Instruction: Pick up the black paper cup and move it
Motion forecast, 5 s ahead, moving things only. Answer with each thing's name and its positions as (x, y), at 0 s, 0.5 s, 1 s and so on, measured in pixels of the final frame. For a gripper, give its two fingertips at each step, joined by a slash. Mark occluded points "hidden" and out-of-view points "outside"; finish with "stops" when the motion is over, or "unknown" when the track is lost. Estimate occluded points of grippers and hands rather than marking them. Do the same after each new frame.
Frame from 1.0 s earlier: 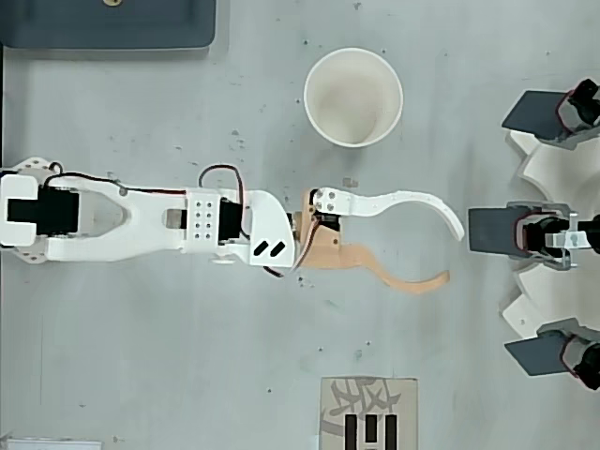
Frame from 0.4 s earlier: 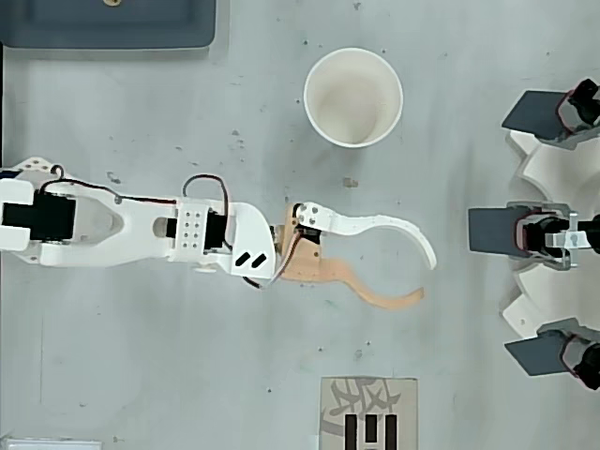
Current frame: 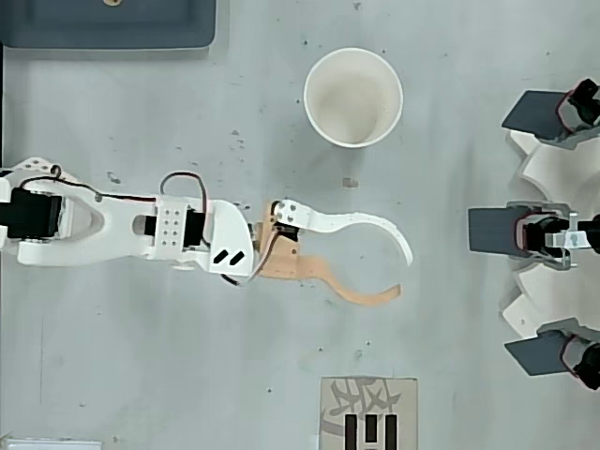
gripper: (378, 255)/(378, 255) (337, 251)/(337, 251) (291, 246)/(291, 243) (276, 245)/(279, 211) (275, 202)/(272, 144) (272, 173)/(261, 111) (297, 155)/(283, 94) (332, 140)/(318, 81) (352, 122)/(335, 65) (359, 115)/(342, 61) (361, 111)/(350, 76)

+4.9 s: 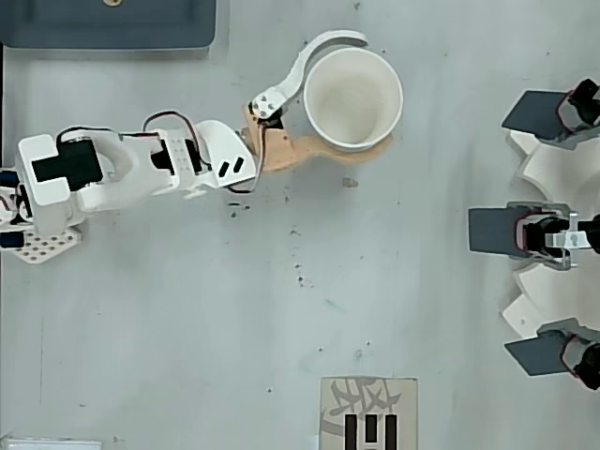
paper cup with white interior: (352, 99) (353, 104) (355, 107) (335, 112) (305, 118) (279, 132) (278, 160) (276, 187) (284, 210) (330, 217) (370, 222)
gripper: (361, 111)/(348, 71) (361, 112)/(355, 94) (360, 111)/(357, 101) (342, 115)/(338, 104) (312, 123)/(309, 111) (290, 136)/(286, 125) (280, 153)/(277, 141) (278, 177)/(275, 161) (290, 217)/(289, 202) (335, 224)/(335, 209) (374, 225)/(374, 209)

